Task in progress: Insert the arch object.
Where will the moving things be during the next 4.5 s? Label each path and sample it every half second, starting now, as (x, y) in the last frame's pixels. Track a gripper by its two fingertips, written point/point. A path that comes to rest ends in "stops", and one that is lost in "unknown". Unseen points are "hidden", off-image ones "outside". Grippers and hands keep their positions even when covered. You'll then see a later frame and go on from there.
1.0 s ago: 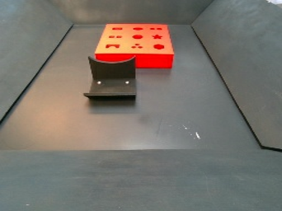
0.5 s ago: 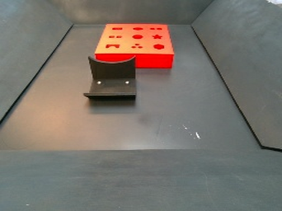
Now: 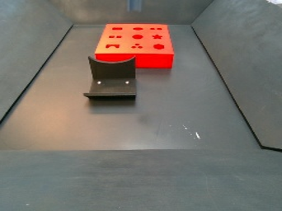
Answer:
blue arch peg: (134, 4) (125, 13) (115, 21) (111, 23) (108, 25) (106, 26) (109, 27) (111, 29) (113, 33) (115, 44)
robot gripper: outside (116, 4)/(133, 5) (106, 16)/(123, 17) (102, 18)/(120, 19) (99, 20)/(116, 20) (96, 21)/(113, 22) (99, 23)/(116, 23) (102, 24)/(119, 25) (104, 29)/(121, 30) (107, 41)/(123, 41)

